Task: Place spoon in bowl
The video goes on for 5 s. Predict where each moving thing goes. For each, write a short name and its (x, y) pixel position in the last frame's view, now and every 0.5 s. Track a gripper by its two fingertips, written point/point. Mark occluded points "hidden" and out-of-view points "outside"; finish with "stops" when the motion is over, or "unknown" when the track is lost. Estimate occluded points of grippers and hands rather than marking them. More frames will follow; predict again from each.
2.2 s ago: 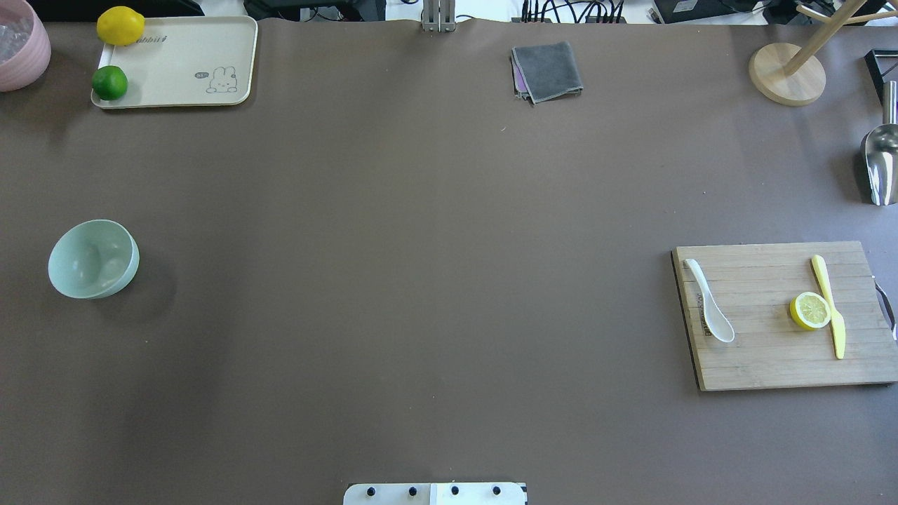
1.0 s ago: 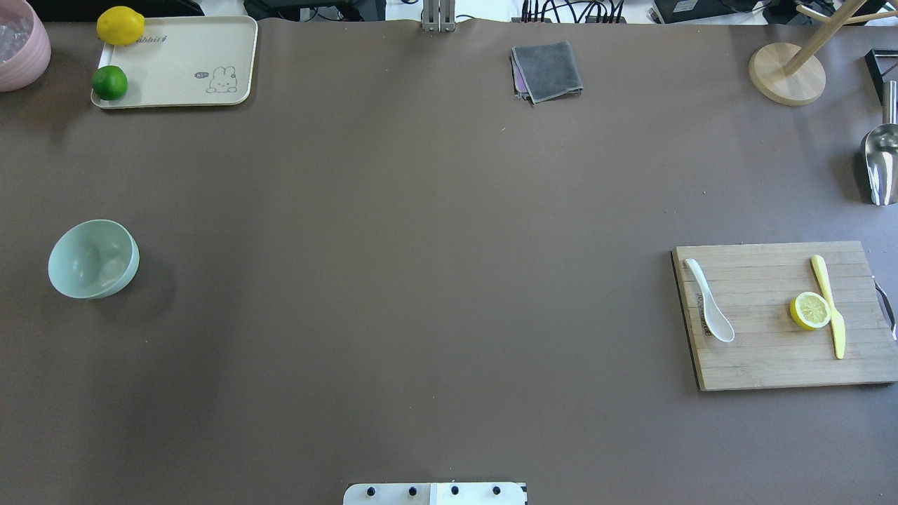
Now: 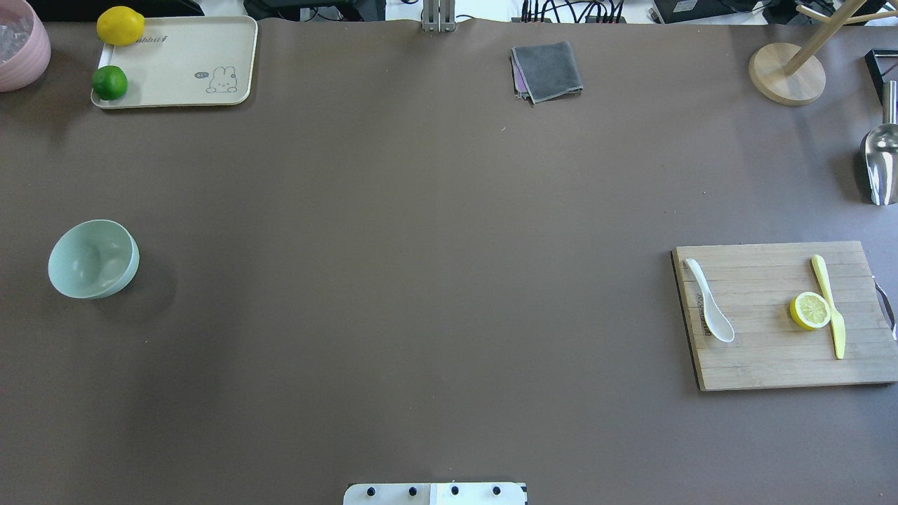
mint green bowl: (94, 260) (94, 260) (94, 260) (94, 260) (100, 263) (111, 264) (202, 224) (305, 211) (423, 239) (429, 248) (429, 250)
robot's left gripper: outside outside (10, 212)/(49, 221) (48, 240)/(84, 250) (69, 256)/(95, 264) (97, 251)/(98, 251) (201, 208)/(203, 208) (346, 219)/(348, 218) (391, 249)/(393, 249) (391, 253)/(396, 253) (373, 236)/(418, 235)
robot's right gripper: outside outside outside outside outside (884, 197)/outside (849, 202)/outside (795, 200)/(848, 206) (776, 204)/(829, 210) (771, 207)/(823, 213) (756, 219)/(808, 224)

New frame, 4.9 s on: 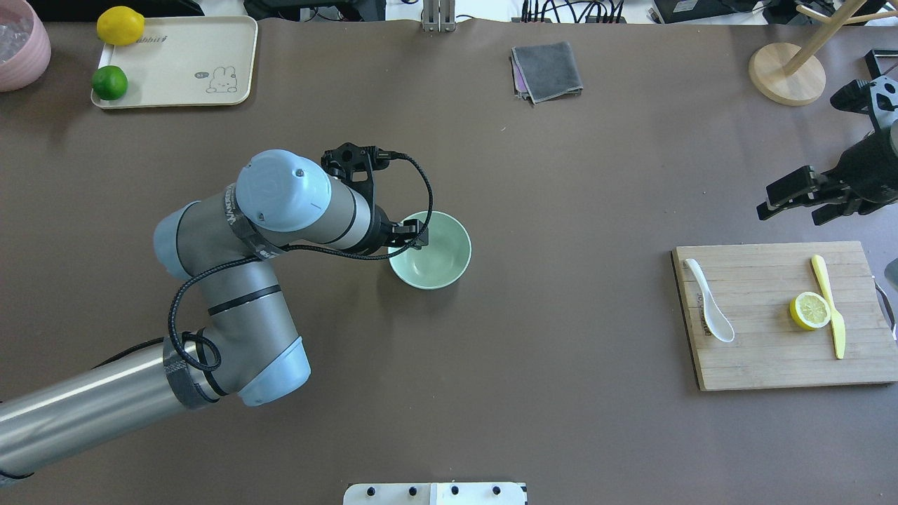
white soup spoon: (710, 302) (710, 302) (710, 302) (710, 302) (710, 302) (710, 302) (710, 302) (709, 301) (701, 286) (665, 250) (588, 236)
robot's left gripper: (376, 241)/(416, 239) (349, 192)/(402, 189) (302, 145)/(356, 147) (276, 135)/(329, 145) (272, 132)/(325, 143) (263, 138)/(315, 148) (263, 138)/(315, 149) (262, 136)/(315, 147) (262, 136)/(315, 147) (258, 137)/(310, 148) (207, 128)/(260, 138)
robot's right gripper: (759, 216)/(811, 221) (718, 245)/(771, 247) (691, 268)/(741, 267) (688, 283)/(736, 280) (687, 289)/(738, 284) (687, 291)/(727, 287) (688, 292)/(714, 289) (692, 291)/(704, 290) (696, 270)/(705, 270) (646, 225)/(655, 226) (542, 180)/(552, 182)

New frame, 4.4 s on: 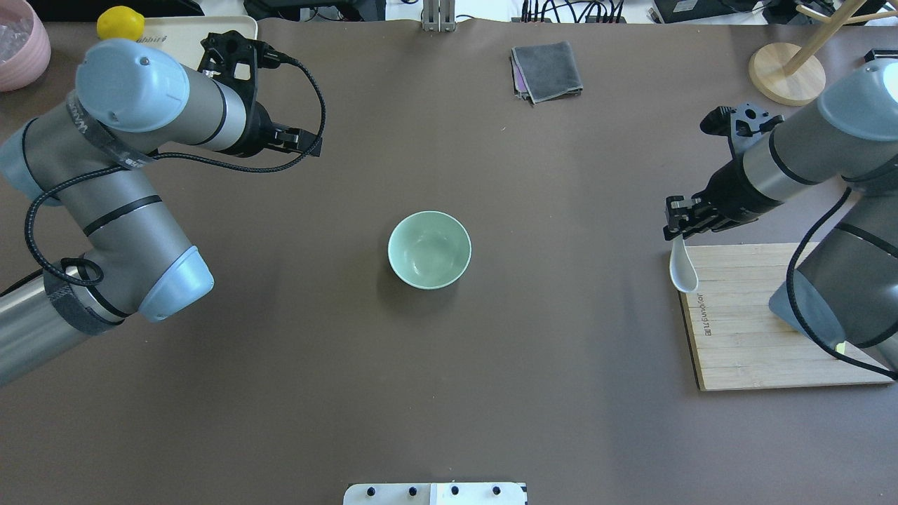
white soup spoon: (681, 252) (604, 239) (527, 226) (451, 212) (435, 226) (429, 236) stops
robot's left gripper: (260, 137)/(312, 148) (225, 131)/(279, 141) (125, 113)/(181, 127) (84, 109)/(141, 125) (68, 107)/(126, 122) (66, 107)/(125, 122) (41, 107)/(100, 124) outside outside outside outside
robot's right gripper: (665, 235)/(675, 235) (560, 188)/(570, 189) (482, 171)/(492, 173) (441, 198)/(450, 199) (427, 214)/(436, 214) (413, 206)/(446, 209) (467, 190)/(523, 196) (649, 200)/(709, 194) (853, 191)/outside outside outside

